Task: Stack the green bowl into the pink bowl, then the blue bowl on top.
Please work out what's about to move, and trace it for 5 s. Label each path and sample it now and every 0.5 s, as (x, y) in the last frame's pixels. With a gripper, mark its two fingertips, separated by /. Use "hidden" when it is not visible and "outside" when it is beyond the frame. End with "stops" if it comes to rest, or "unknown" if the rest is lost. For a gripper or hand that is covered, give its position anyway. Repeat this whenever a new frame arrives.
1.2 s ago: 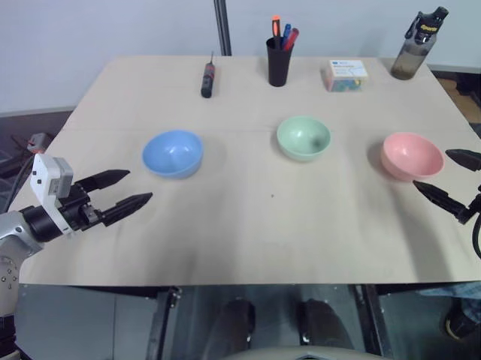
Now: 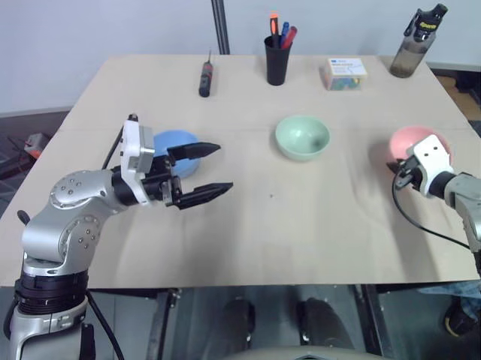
pink bowl: (419, 151) (348, 173) (305, 189) (304, 187) (303, 187) (303, 187) (303, 187) (303, 187) (303, 187) (304, 187) (306, 185)
green bowl: (303, 139) (303, 139) (303, 139) (303, 134) (303, 127) (304, 120) (305, 165) (304, 191) (304, 183) (305, 182) (308, 179)
blue bowl: (173, 154) (173, 154) (173, 154) (173, 154) (173, 154) (173, 154) (173, 154) (173, 153) (168, 148) (191, 147) (274, 160)
left gripper: (221, 147)/(233, 184) (210, 140)/(228, 172) (215, 128)/(235, 160) (239, 125)/(253, 153) (266, 131)/(271, 148) (293, 136)/(289, 142) (285, 155)/(285, 171) (244, 143)/(244, 165) (176, 155)/(180, 167) (197, 157)/(199, 168) (275, 161)/(273, 179)
right gripper: (397, 159)/(386, 164) (331, 188)/(323, 195) (298, 186)/(286, 209) (319, 169)/(298, 201) (347, 167)/(319, 197) (374, 165)/(340, 193) (391, 175)/(360, 208) (363, 161)/(339, 199) (340, 155)/(322, 195) (345, 158)/(328, 198) (363, 162)/(341, 200)

